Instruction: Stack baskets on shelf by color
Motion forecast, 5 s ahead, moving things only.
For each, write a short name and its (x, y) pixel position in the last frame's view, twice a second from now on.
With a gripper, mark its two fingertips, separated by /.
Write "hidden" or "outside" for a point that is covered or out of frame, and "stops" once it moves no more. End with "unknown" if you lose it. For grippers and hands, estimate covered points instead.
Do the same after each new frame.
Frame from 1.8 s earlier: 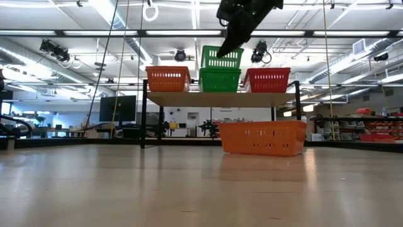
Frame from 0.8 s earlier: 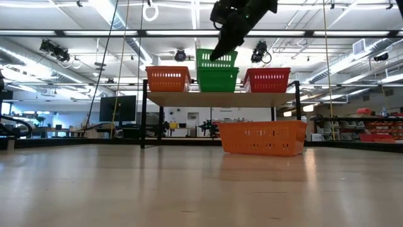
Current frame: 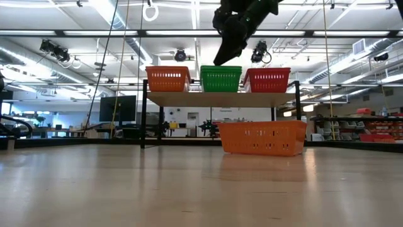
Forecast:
orange plastic basket: (262, 138) (262, 138) (262, 138) (262, 138) (262, 138) (262, 138) (262, 138) (262, 138) (262, 137) (262, 137) (271, 138)
robot's right gripper: (214, 62)/(215, 64) (216, 49)/(219, 53) (243, 36)/(244, 46) (289, 22)/(277, 36) (311, 76)/(294, 83) (309, 110)/(288, 110) (307, 137)/(288, 133) (270, 105)/(267, 106) (228, 54)/(227, 55) (315, 119)/(300, 119) (320, 145)/(306, 144)

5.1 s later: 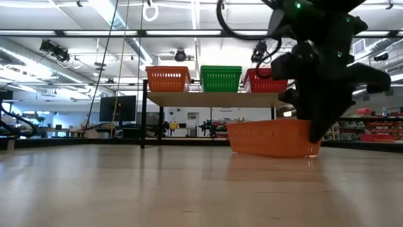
orange plastic basket: (275, 138) (225, 74) (213, 3) hidden hidden hidden (140, 1) (143, 3) (153, 11) (168, 20) (173, 29)
robot's left gripper: outside outside outside outside outside outside outside outside outside (153, 13)/(153, 13) (164, 42)/(164, 42)
robot's right gripper: (312, 142)/(304, 142) (236, 65)/(235, 65) outside outside outside outside outside outside outside/(232, 6) outside/(234, 5) outside/(255, 11)

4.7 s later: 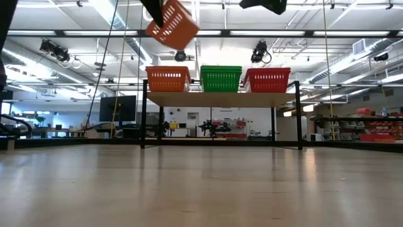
orange plastic basket: (173, 25) (172, 32) (171, 40) (165, 50) (167, 60) (169, 70) (169, 74) stops
robot's left gripper: (161, 26)/(161, 26) (163, 47)/(163, 47) (161, 43)/(161, 43) (156, 50)/(156, 50) (153, 55)/(152, 55) (154, 56)/(152, 56) (161, 51)/(159, 50) (174, 53)/(170, 51) (181, 65)/(178, 63) (171, 70)/(168, 69) (171, 71)/(169, 71)
robot's right gripper: outside/(241, 7) outside/(256, 10) outside/(263, 15) outside stops

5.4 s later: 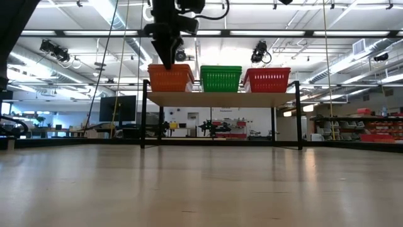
red plastic basket: hidden hidden hidden hidden hidden hidden (14, 126) (76, 134) (76, 134) (76, 134) (86, 134)
robot's left gripper: (171, 70)/(169, 70) (165, 26)/(163, 22) outside outside outside outside (45, 131)/(14, 123) (197, 90)/(196, 86) (104, 85)/(91, 76) (133, 90)/(109, 79) (138, 143)/(119, 141)

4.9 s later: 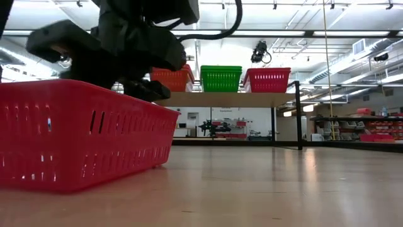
red plastic basket: (76, 134) (127, 134) (178, 133) (212, 126) (220, 108) (232, 85) (260, 45) (278, 29) (273, 41) (266, 51) (266, 61)
robot's left gripper: (130, 142)/(102, 138) (168, 137)/(167, 137) (195, 131)/(195, 131) (197, 130)/(197, 130) (205, 120)/(205, 120) (207, 96)/(208, 95) (221, 21)/(224, 9) outside outside outside outside
robot's right gripper: outside outside outside (244, 85)/(230, 101) (234, 121)/(228, 124) (236, 96)/(236, 96) (265, 62)/(265, 62) (282, 18)/(282, 18) (268, 44)/(268, 45) (260, 53)/(260, 53) (262, 62)/(261, 62)

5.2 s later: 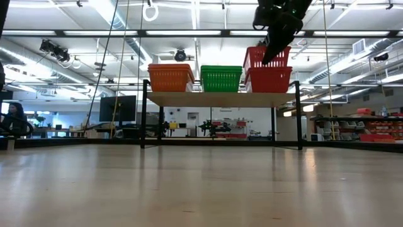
red plastic basket: (266, 62) (266, 64) (266, 66) (266, 67) (266, 71) (266, 75) stops
robot's left gripper: outside outside outside outside outside outside outside outside outside outside (121, 14)/(121, 14)
robot's right gripper: (263, 63)/(263, 63) (262, 66)/(261, 66) (262, 66)/(262, 66) (261, 65)/(261, 66) (262, 65)/(261, 67) (261, 33)/(261, 40) (266, 62)/(265, 68) (271, 69)/(270, 73) (280, 40)/(280, 47) (294, 8)/(294, 10) (296, 22)/(296, 22)

